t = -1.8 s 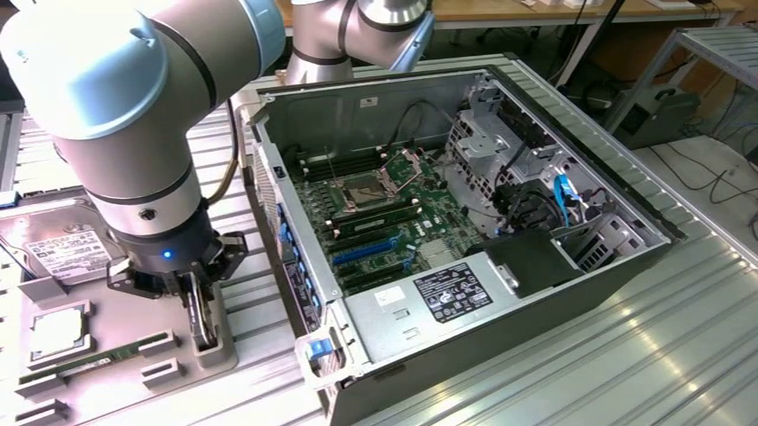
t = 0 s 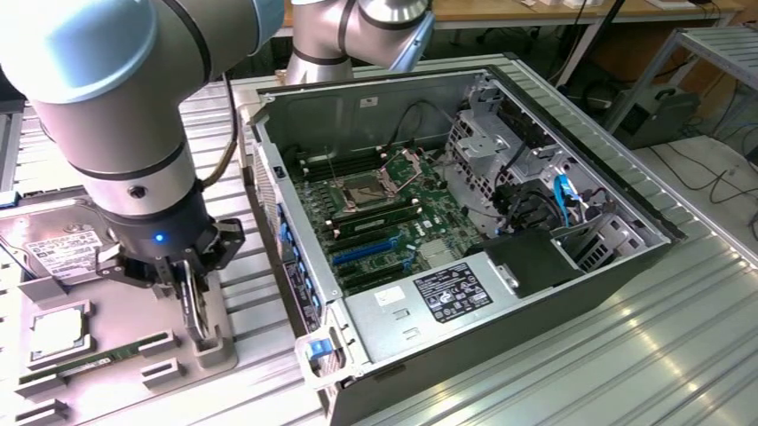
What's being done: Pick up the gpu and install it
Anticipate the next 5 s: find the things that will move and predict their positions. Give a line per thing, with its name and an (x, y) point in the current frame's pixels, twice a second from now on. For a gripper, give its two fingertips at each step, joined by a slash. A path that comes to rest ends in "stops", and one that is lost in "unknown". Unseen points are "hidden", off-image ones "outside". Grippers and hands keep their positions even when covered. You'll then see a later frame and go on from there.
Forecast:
graphics card: (191, 283) (188, 278) (186, 274) (183, 270) (181, 265) (178, 259) (175, 253) (172, 247) (170, 241) (167, 235) (163, 227)
gripper: (201, 285)/(184, 289) (199, 280)/(181, 284) (197, 274)/(179, 279) (195, 269)/(176, 273) (193, 263)/(174, 268) (191, 258)/(171, 262) (189, 252)/(169, 257) (187, 247)/(166, 252) (185, 241)/(164, 246) (182, 235)/(161, 240) (180, 228)/(157, 233)

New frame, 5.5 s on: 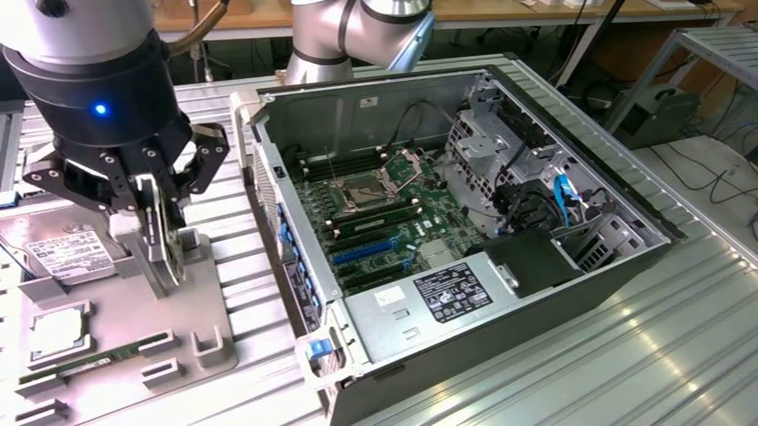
graphics card: (160, 219) (156, 209) (152, 197) (147, 182) (144, 173) (164, 167) (194, 161) (213, 157) (231, 153) (247, 150) (263, 147)
gripper: (177, 220)/(154, 225) (173, 212)/(150, 217) (170, 202)/(145, 207) (164, 188)/(139, 193) (161, 179)/(135, 184) (195, 172)/(171, 177) (207, 170)/(183, 175) (225, 167)/(201, 171) (242, 164)/(219, 168) (258, 160)/(236, 165) (274, 158)/(253, 162)

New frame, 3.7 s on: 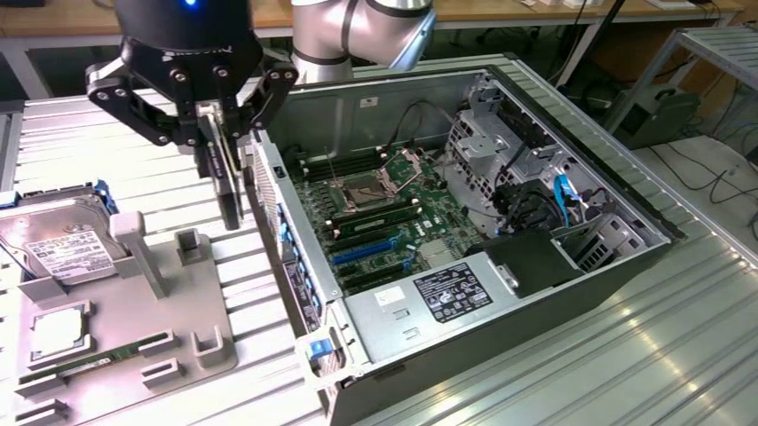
graphics card: (221, 155) (237, 152) (253, 149) (269, 146) (285, 143) (298, 141) (309, 139) (321, 136) (333, 134) (345, 132) (356, 130)
gripper: (232, 165)/(209, 170) (249, 162)/(226, 167) (263, 160)/(242, 164) (279, 157)/(258, 161) (292, 154)/(271, 158) (304, 152)/(284, 156) (311, 151)/(292, 154) (322, 149)/(302, 152) (337, 146)/(318, 150) (347, 144)/(329, 148) (357, 142)/(339, 146)

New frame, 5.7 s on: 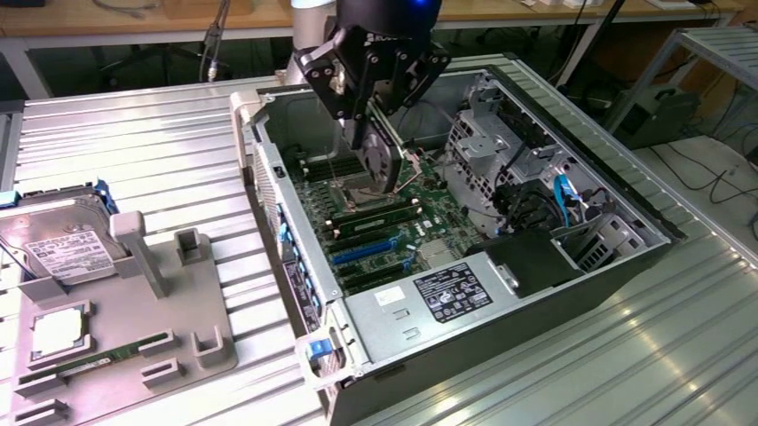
graphics card: (372, 128) (381, 126) (388, 125) (394, 123) (401, 122) (410, 120) (419, 118) (428, 117) (436, 116) stops
gripper: (372, 139)/(355, 143) (383, 137)/(366, 141) (389, 136)/(372, 140) (395, 135)/(379, 139) (403, 134)/(386, 138) (413, 132)/(397, 136) (422, 131)/(406, 134) (432, 129)/(417, 132) (442, 127)/(428, 130) stops

